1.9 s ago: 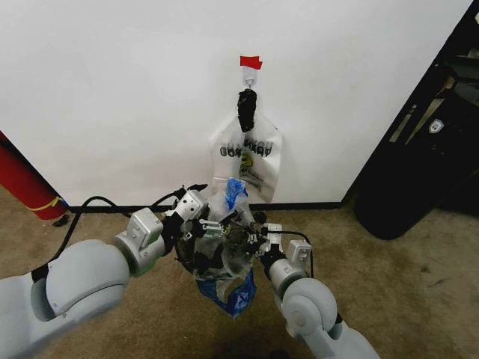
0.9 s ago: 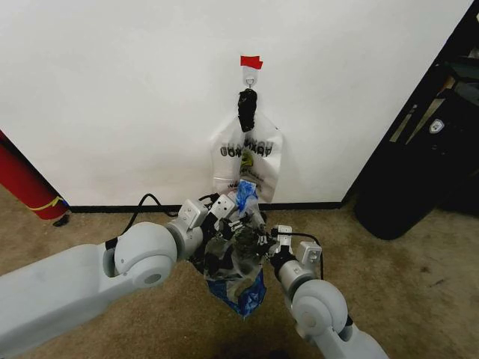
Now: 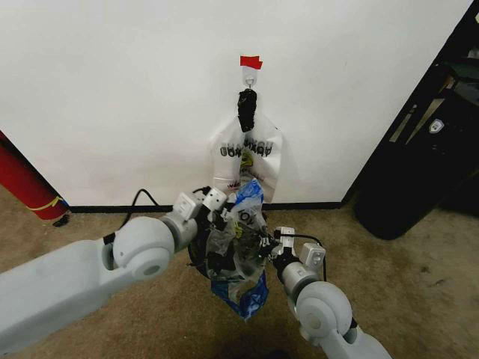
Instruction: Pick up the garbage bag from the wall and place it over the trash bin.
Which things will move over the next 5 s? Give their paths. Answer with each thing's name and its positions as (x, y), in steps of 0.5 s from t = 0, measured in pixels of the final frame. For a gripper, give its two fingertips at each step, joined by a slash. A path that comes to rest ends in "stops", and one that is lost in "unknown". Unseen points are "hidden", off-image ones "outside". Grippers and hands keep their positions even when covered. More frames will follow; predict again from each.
clear plastic bag with blue handles: (238, 252) (234, 251) (232, 253) (231, 249) (234, 244) (246, 241) (260, 236) (261, 235) (262, 234) (262, 232) (264, 226)
black mesh trash bin: (225, 249) (224, 252) (219, 261) (220, 256) (225, 248) (240, 242) (257, 236) (258, 236) (259, 236) (259, 233) (262, 227)
robot's left gripper: (234, 204)/(234, 204) (206, 197)/(206, 197) (202, 195)/(202, 195) (176, 203)/(176, 203) (180, 213)/(180, 213) (184, 196)/(194, 201) (208, 207)/(238, 219) (229, 232)/(258, 244) (237, 240)/(252, 246) (241, 247)/(241, 247) (233, 247)/(233, 247)
robot's right gripper: (260, 232)/(259, 232) (259, 235)/(259, 234) (253, 239)/(253, 239) (255, 235)/(254, 235) (262, 223)/(262, 223) (269, 229)/(269, 229) (290, 226)/(290, 226) (291, 224)/(291, 224) (292, 223)/(291, 223) (292, 221)/(291, 221) (297, 219)/(296, 219)

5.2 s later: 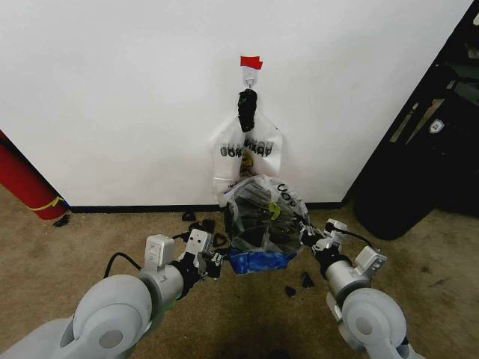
clear plastic bag with blue handles: (265, 224) (264, 223) (263, 223) (265, 225) (268, 227) (266, 228) (268, 227) (264, 230) (259, 233) (254, 237) (253, 236)
black mesh trash bin: (263, 224) (264, 219) (264, 218) (264, 221) (266, 224) (265, 226) (266, 226) (263, 226) (259, 228) (254, 230) (252, 230)
robot's left gripper: (228, 249)/(228, 249) (222, 260)/(222, 260) (231, 256)/(232, 256) (225, 252)/(231, 254) (214, 243)/(242, 252) (245, 220)/(261, 226) (270, 225)/(271, 225) (259, 213)/(259, 213) (254, 225)/(254, 225) (262, 210)/(262, 210) (255, 214)/(255, 214)
robot's right gripper: (299, 218)/(299, 217) (304, 214)/(303, 213) (297, 215)/(297, 215) (297, 222)/(297, 221) (301, 223)/(300, 223) (299, 221)/(299, 221) (300, 220)/(299, 220) (298, 221)/(297, 221) (294, 222)/(293, 222) (290, 223)/(289, 223) (287, 222)/(287, 222)

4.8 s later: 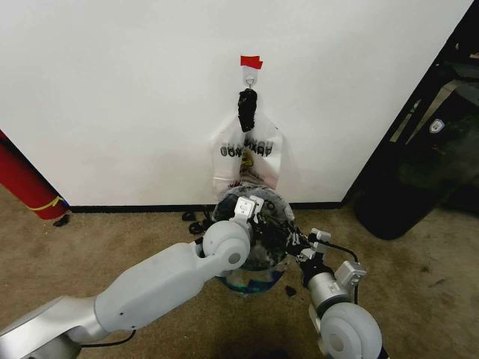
clear plastic bag with blue handles: (252, 239) (253, 231) (250, 233) (250, 235) (255, 233) (261, 231) (264, 227) (267, 224) (269, 222) (271, 217) (273, 213)
black mesh trash bin: (252, 230) (252, 230) (249, 231) (249, 232) (254, 230) (260, 227) (263, 224) (266, 222) (268, 220) (272, 216) (278, 211)
robot's left gripper: (260, 213)/(260, 213) (247, 225)/(247, 225) (247, 231)/(247, 231) (245, 235)/(245, 235) (245, 225)/(249, 226) (228, 204)/(249, 209) (222, 243)/(253, 249) (230, 250)/(252, 254) (240, 249)/(247, 250) (233, 247)/(233, 247) (221, 255)/(222, 255)
robot's right gripper: (288, 222)/(287, 222) (288, 221)/(287, 221) (284, 224)/(283, 223) (283, 225)/(282, 225) (289, 224)/(289, 224) (296, 224)/(295, 223) (302, 220)/(302, 220) (303, 218)/(302, 218) (303, 217)/(302, 217) (306, 216)/(305, 216) (311, 215)/(311, 214)

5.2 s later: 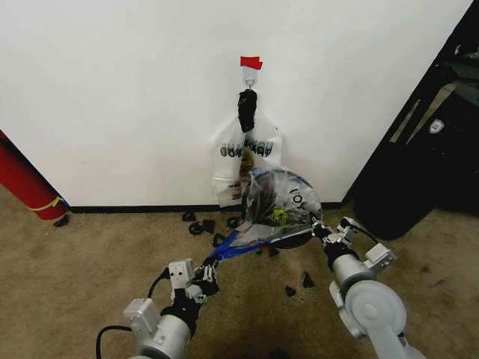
clear plastic bag with blue handles: (274, 213) (268, 213) (266, 217) (265, 221) (263, 227) (262, 232) (257, 233) (251, 233) (247, 234) (246, 241) (241, 231)
black mesh trash bin: (281, 209) (279, 208) (274, 210) (270, 213) (268, 216) (266, 219) (261, 220) (256, 221) (254, 224) (254, 230) (248, 221)
robot's left gripper: (213, 252)/(213, 252) (217, 264)/(217, 264) (236, 276)/(236, 276) (220, 264)/(230, 265) (201, 246)/(230, 248) (215, 215)/(236, 216) (223, 219)/(229, 220) (222, 219)/(224, 220) (220, 220)/(222, 220) (220, 220)/(221, 220) (211, 209)/(212, 209)
robot's right gripper: (313, 214)/(313, 213) (312, 212)/(311, 212) (307, 211)/(307, 210) (314, 215)/(313, 215) (314, 216)/(313, 215) (301, 217)/(300, 217) (293, 219)/(293, 219) (286, 220)/(285, 220) (284, 225)/(272, 222) (292, 230)/(266, 225) (297, 241)/(272, 235)

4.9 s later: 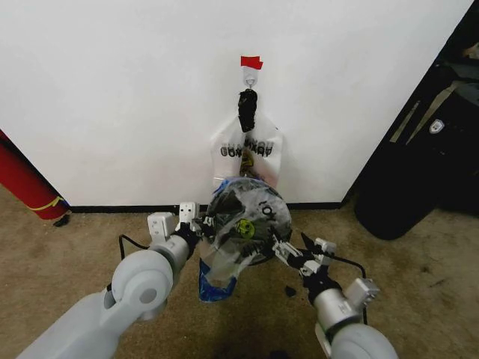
clear plastic bag with blue handles: (242, 233) (238, 222) (239, 223) (242, 224) (240, 221) (241, 218) (246, 215) (251, 213) (254, 218) (234, 219) (237, 220)
black mesh trash bin: (249, 223) (243, 212) (244, 213) (246, 215) (242, 213) (239, 211) (239, 209) (239, 208) (245, 215) (227, 215) (231, 216)
robot's left gripper: (213, 212)/(214, 212) (208, 203)/(209, 203) (208, 203)/(209, 203) (210, 205)/(211, 205) (209, 205)/(210, 205) (200, 201)/(201, 201) (196, 198)/(197, 198) (202, 200)/(203, 199) (208, 205)/(209, 205) (191, 206)/(191, 206) (197, 211)/(198, 211)
robot's right gripper: (299, 233)/(273, 228) (275, 272)/(250, 270) (247, 267)/(224, 268) (240, 264)/(230, 265) (237, 266)/(237, 266) (261, 255)/(261, 255) (279, 257)/(279, 257) (282, 255)/(282, 255) (281, 250)/(281, 250) (307, 266)/(292, 265) (292, 228)/(279, 227)

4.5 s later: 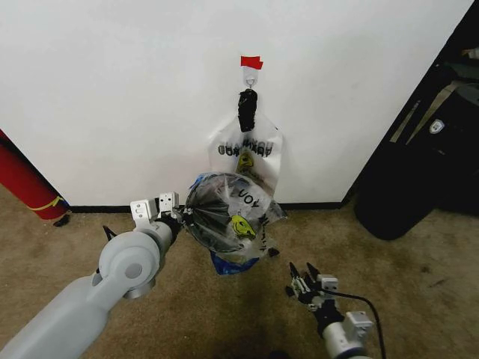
clear plastic bag with blue handles: (234, 219) (237, 220) (239, 221) (241, 223) (243, 223) (242, 222) (243, 222) (243, 221) (244, 219) (245, 221) (244, 226)
black mesh trash bin: (227, 215) (231, 216) (235, 218) (238, 219) (240, 220) stops
robot's left gripper: (191, 206)/(191, 206) (197, 211)/(198, 211) (198, 208)/(199, 208) (200, 209)/(201, 209) (202, 210)/(203, 210) (203, 209)/(204, 209) (204, 209)/(205, 209) (205, 207)/(207, 207) (206, 207)/(207, 207) (207, 205)/(208, 205) (206, 209)/(207, 209)
robot's right gripper: (307, 266)/(292, 265) (292, 228)/(279, 227) (246, 221)/(246, 221) (232, 219)/(232, 219) (237, 217)/(236, 217) (218, 217)/(217, 217) (230, 219)/(230, 219) (219, 217)/(219, 217) (228, 219)/(228, 219) (227, 215)/(227, 215) (227, 216)/(225, 216)

